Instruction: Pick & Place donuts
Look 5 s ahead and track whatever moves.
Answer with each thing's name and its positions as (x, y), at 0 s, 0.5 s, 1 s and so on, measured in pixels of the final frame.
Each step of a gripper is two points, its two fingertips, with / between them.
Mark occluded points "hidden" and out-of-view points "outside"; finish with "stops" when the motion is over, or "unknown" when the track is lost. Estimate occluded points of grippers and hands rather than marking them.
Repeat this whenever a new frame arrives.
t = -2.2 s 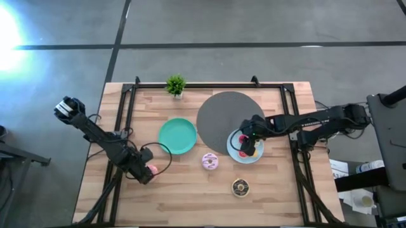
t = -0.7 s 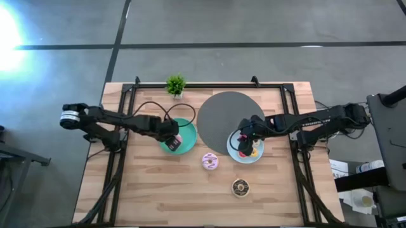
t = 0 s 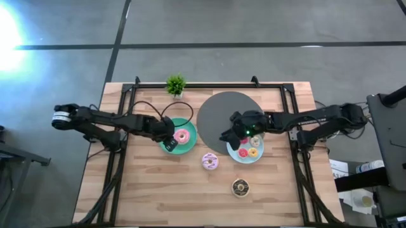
lavender frosted donut: (210, 161) (210, 161) (209, 161) (208, 155) (185, 133) (176, 129) (171, 130) stops
robot's left gripper: (170, 134)/(174, 138) (171, 147)/(174, 151) (165, 156)/(168, 160) (162, 157)/(165, 161) (158, 160)/(162, 164) (155, 163)/(158, 167) (150, 158)/(154, 161) stops
robot's right gripper: (219, 139)/(221, 136) (214, 160)/(215, 155) (210, 162)/(210, 156) (208, 155)/(209, 155) (187, 127)/(187, 127) (170, 125)/(170, 125) (171, 128)/(173, 121) (187, 141)/(186, 132) (221, 167)/(219, 158) (240, 185)/(238, 175) (240, 186)/(239, 177)

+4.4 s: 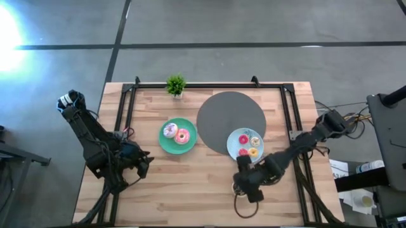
chocolate frosted donut: (240, 187) (240, 188) (240, 188) (239, 188) (224, 177) (188, 144) (175, 139) stops
robot's right gripper: (240, 186)/(238, 177) (241, 186)/(239, 177) (240, 186)/(237, 177) (238, 186)/(236, 178) (227, 177)/(227, 175) (185, 142)/(185, 141) (175, 136)/(175, 134) (176, 141)/(178, 134) (184, 145)/(184, 137) (192, 149)/(193, 140) (234, 135)/(237, 126)

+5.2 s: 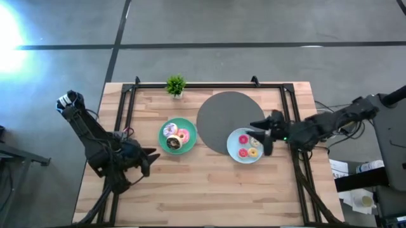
robot's left gripper: (156, 151)/(159, 155) (160, 147)/(163, 152) (157, 138)/(158, 144) (155, 138)/(152, 143) (157, 138)/(155, 143) (157, 141)/(155, 147) (158, 133)/(156, 140) (160, 130)/(160, 136) stops
robot's right gripper: (247, 132)/(249, 125) (248, 148)/(246, 140) (252, 141)/(251, 134) (254, 142)/(253, 135) (253, 144)/(252, 137) (253, 144)/(252, 137) (253, 144)/(252, 137) (253, 144)/(252, 137) (253, 144)/(252, 137) (253, 144)/(252, 137) (259, 149)/(256, 141)

